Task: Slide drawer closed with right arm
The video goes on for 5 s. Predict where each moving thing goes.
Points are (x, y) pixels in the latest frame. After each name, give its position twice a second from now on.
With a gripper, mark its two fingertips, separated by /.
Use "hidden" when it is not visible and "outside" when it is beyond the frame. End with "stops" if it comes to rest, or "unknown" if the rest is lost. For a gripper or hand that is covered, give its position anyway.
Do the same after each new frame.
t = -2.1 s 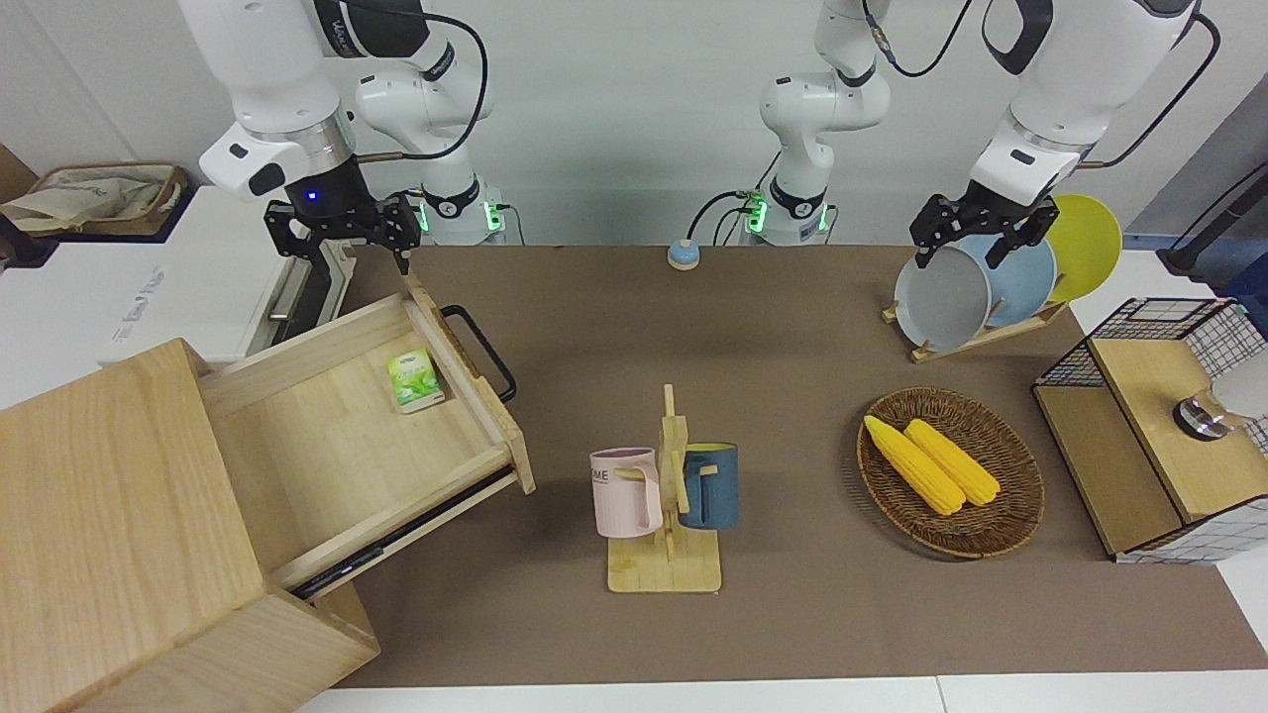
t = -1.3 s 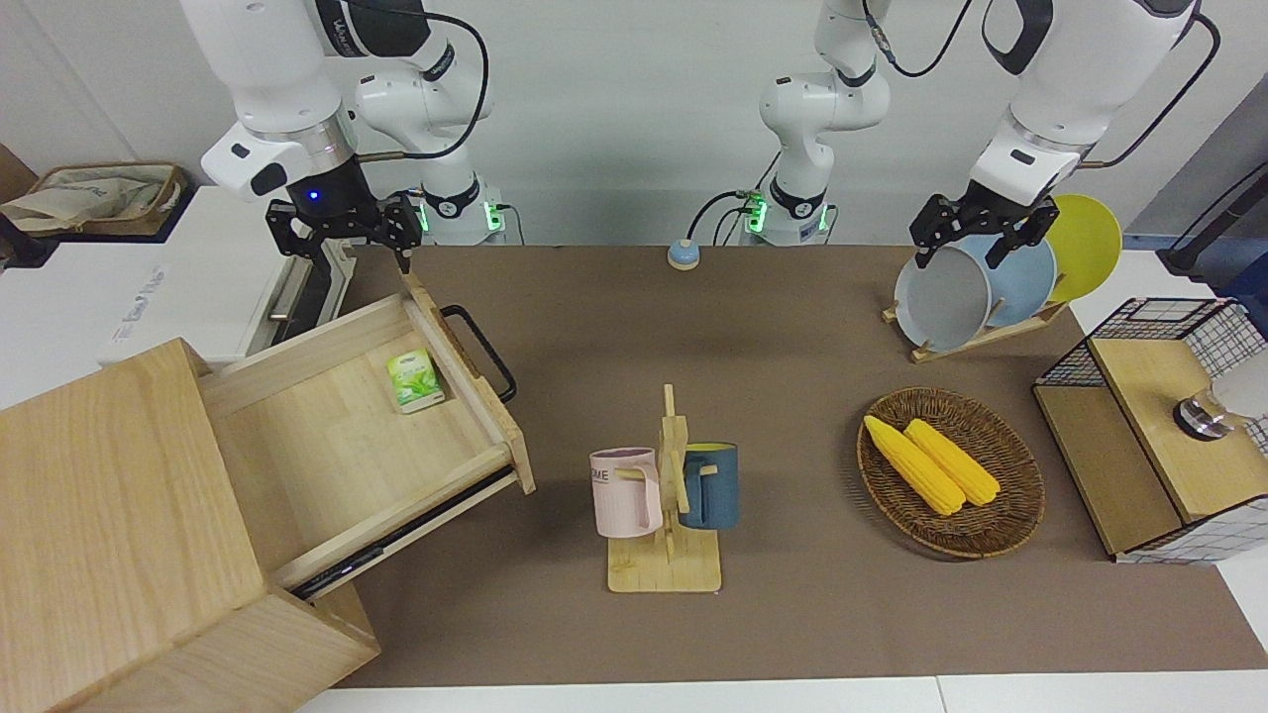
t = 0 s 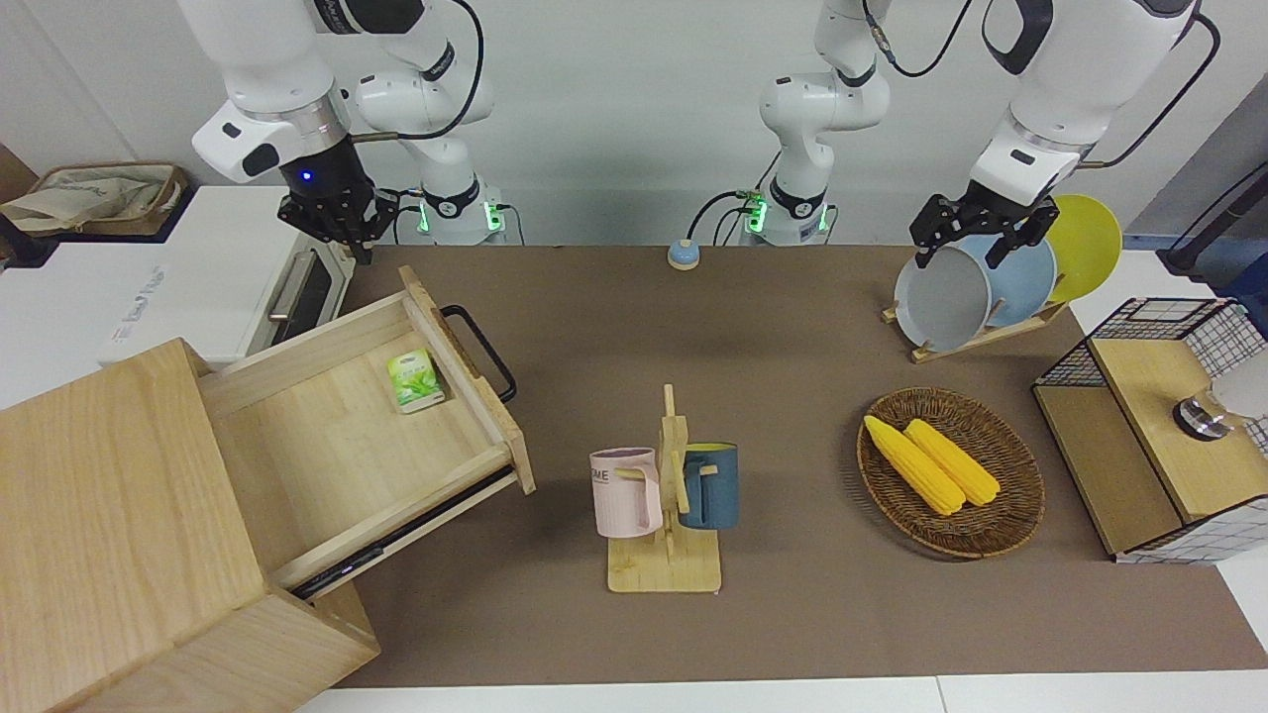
wooden drawer with black handle: (357, 436) (357, 436) (357, 436) (357, 436) (357, 436) (357, 436) (357, 436) (348, 440) (316, 457) (266, 484) (223, 508)
small green box: (414, 380) (414, 380) (414, 380) (414, 380) (414, 380) (414, 380) (414, 380) (406, 385) (376, 400) (325, 424) (284, 445)
robot's right gripper: (365, 260)/(366, 260) (376, 241)/(377, 241) (437, 219)/(438, 219) (499, 233)/(499, 233) (539, 277)/(540, 277) (546, 320)/(546, 321) (541, 347)/(541, 347) (513, 374)/(513, 374) (480, 398)/(481, 398) (435, 421)/(435, 421) (393, 429)/(393, 429)

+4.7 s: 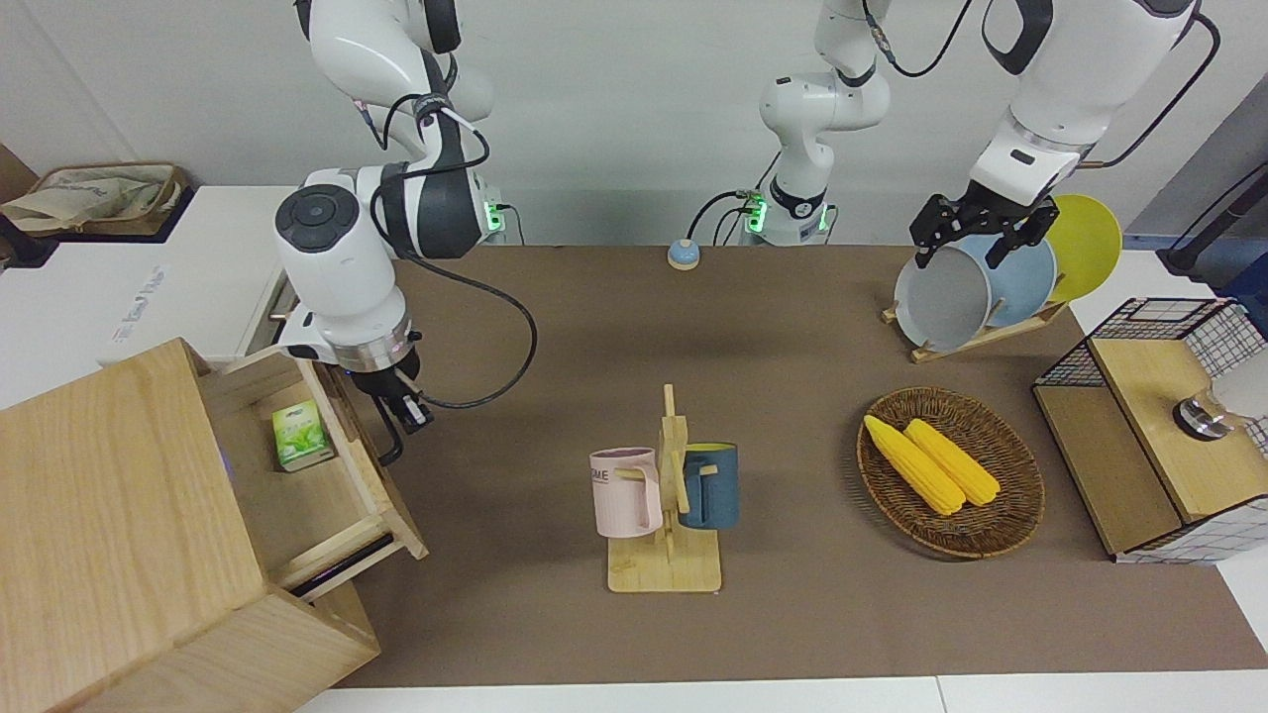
wooden drawer with black handle: (242, 497) (208, 516) (177, 533) (152, 547) stops
small green box: (301, 436) (275, 450) hidden hidden hidden hidden hidden hidden hidden hidden hidden
robot's right gripper: (413, 426)/(413, 426) (382, 431)/(383, 431) (352, 435)/(352, 435) (321, 436)/(322, 436) (322, 436)/(322, 436) (341, 434)/(341, 434) (391, 416)/(391, 416) (417, 367)/(418, 367) (435, 310)/(436, 310) (421, 298)/(422, 298) (393, 298)/(440, 295)

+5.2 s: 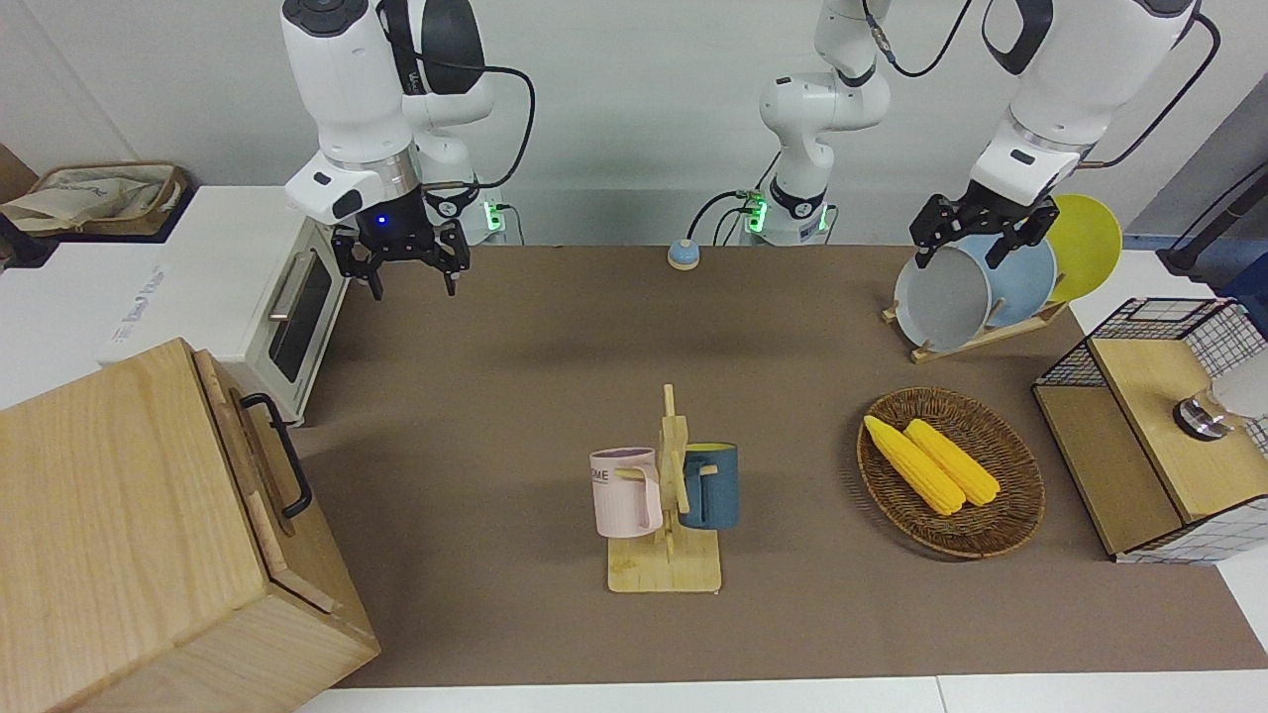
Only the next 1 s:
robot's right gripper: (383, 294)/(449, 290) (361, 280)/(429, 271) (368, 284)/(436, 275)

